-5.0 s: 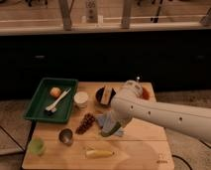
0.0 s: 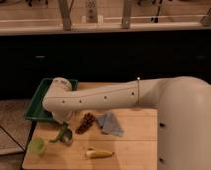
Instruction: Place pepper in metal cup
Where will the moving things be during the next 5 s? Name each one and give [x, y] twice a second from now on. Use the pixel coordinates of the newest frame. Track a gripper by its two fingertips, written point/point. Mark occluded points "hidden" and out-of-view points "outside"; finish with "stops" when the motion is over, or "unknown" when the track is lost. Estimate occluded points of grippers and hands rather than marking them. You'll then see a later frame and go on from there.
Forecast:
green pepper: [60, 135] [59, 135] [59, 136] [58, 136] [58, 137] [57, 137] [57, 138] [56, 138] [56, 139] stops
robot's right gripper: [67, 125]/[64, 125] [65, 127]/[63, 126] [64, 128]/[61, 128] [63, 129]/[61, 129] [62, 130]/[60, 129] [62, 130]/[59, 130] [62, 131]/[59, 131] stops

